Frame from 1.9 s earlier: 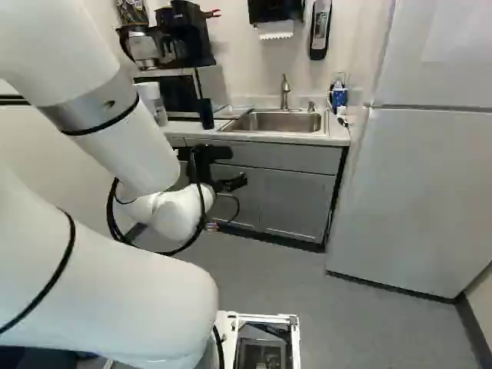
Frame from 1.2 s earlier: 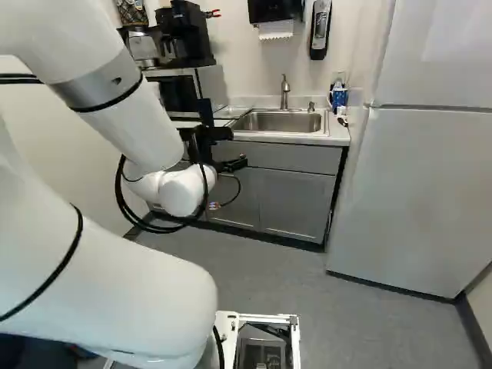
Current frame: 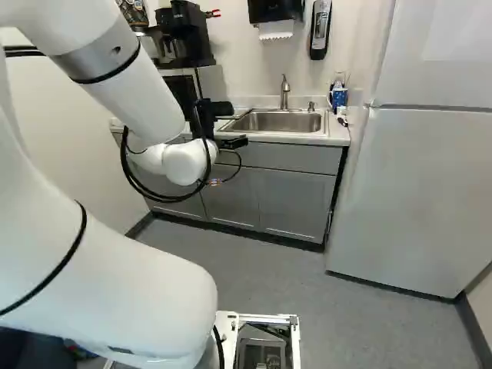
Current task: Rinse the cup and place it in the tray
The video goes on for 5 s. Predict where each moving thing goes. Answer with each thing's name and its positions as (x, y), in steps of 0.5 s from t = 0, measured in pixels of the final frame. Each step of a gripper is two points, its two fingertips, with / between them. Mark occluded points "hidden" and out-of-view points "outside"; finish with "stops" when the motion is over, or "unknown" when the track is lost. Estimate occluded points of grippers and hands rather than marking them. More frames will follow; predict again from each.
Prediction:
dark blue cup: (206, 114) (206, 114) hidden hidden hidden (206, 114) (206, 114) (206, 114) (204, 115) (197, 118) (192, 122)
black robot gripper: (247, 140)/(218, 139) (247, 134)/(218, 133) (247, 128)/(218, 127) (248, 121)/(218, 121) (248, 114)/(218, 113) (247, 107)/(218, 106) (246, 100)/(217, 99) (246, 94)/(217, 93) stops

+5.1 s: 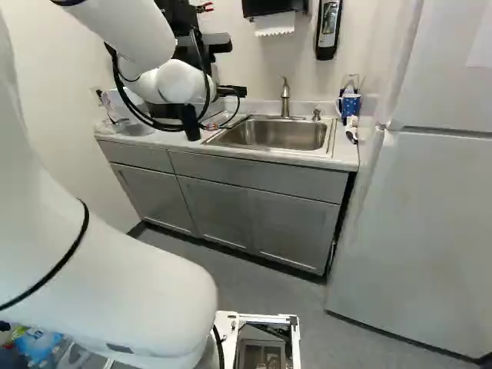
dark blue cup: (191, 123) (193, 125) (179, 131) (169, 135) (164, 138) stops
metal faucet handle: (285, 82) (300, 82) (294, 85) (289, 87) stops
black robot gripper: (246, 91)/(217, 91) (246, 91)/(217, 91) (246, 91)/(217, 91) (246, 91)/(217, 91) (247, 91)/(218, 91) (252, 91)/(223, 90) (262, 90)/(235, 89) (273, 88)/(247, 87) (281, 87)/(257, 86) (286, 86)/(263, 85) (289, 85)/(266, 84)

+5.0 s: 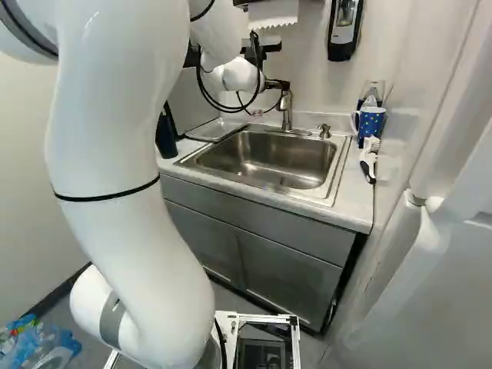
black robot gripper: (289, 85)/(266, 84) (289, 85)/(266, 84) (291, 84)/(268, 82) (292, 81)/(270, 80) (289, 81)/(266, 80) (279, 83)/(256, 81) (271, 87)/(247, 85) (268, 95)/(243, 93) (268, 105)/(243, 101) (274, 114)/(250, 109) (281, 124)/(257, 117)

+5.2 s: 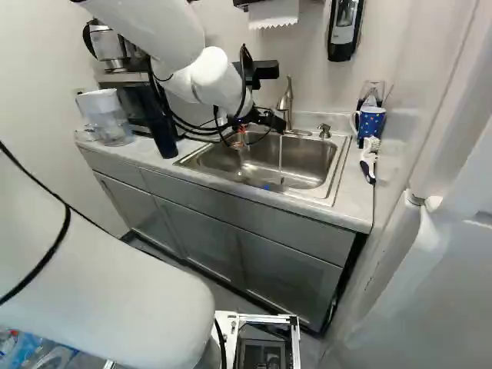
black robot gripper: (284, 128)/(260, 121) (285, 128)/(262, 121) (284, 127)/(260, 121) (270, 127)/(245, 120) (256, 126)/(230, 120) (243, 126)/(217, 120) (229, 126)/(203, 120) (216, 127)/(190, 121) (203, 127)/(177, 121) (191, 127)/(165, 121) (183, 126)/(157, 121)

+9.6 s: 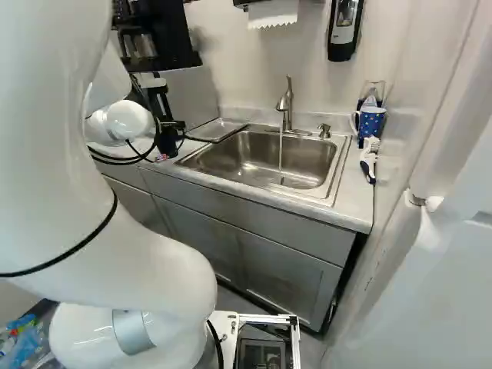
dark blue cup: (164, 138) (164, 138) (164, 138) (164, 137) (172, 127) (181, 117) (193, 112) (206, 110) (218, 109) (231, 114) (242, 124)
black robot gripper: (184, 125)/(155, 123) (184, 125)/(155, 124) (185, 129)/(156, 128) (175, 130)/(155, 128) (183, 120)/(163, 119) (191, 111)/(171, 110) (202, 107)/(183, 105) (215, 106)/(196, 105) (227, 106)/(208, 104) (240, 111)/(221, 109) (251, 121)/(233, 118)

